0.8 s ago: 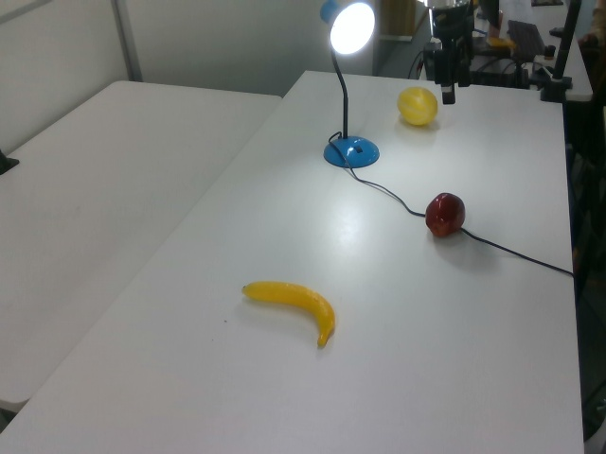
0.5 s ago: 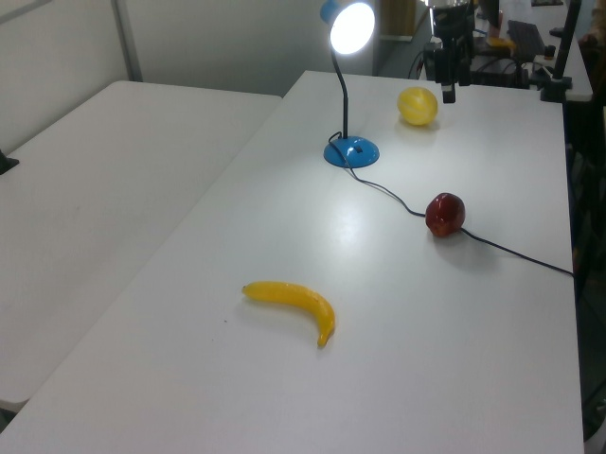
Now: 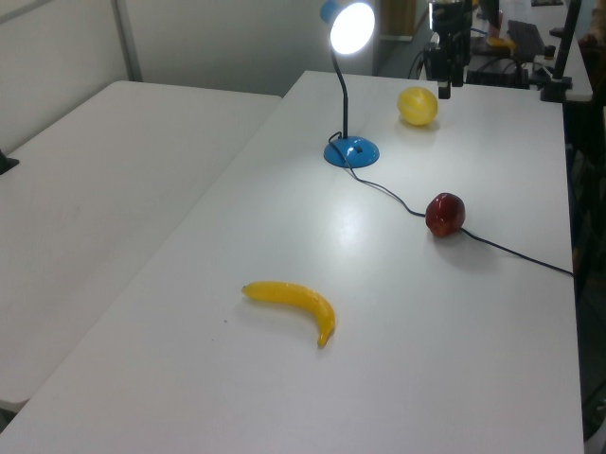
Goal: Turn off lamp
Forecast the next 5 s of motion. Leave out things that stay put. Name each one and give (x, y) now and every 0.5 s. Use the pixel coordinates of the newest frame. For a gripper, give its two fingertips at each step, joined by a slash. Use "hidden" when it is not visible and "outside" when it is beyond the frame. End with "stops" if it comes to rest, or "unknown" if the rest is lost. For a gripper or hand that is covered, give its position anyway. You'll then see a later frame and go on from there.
gripper: (458, 86)/(445, 98) (431, 96)/(431, 96) (407, 98)/(407, 98) (385, 110)/(385, 111) (372, 128)/(372, 128) (368, 136)/(368, 136) (363, 143)/(363, 143) (362, 145)/(361, 145) (357, 150)/(357, 150) (358, 152)/(357, 152) (365, 153)/(365, 153)

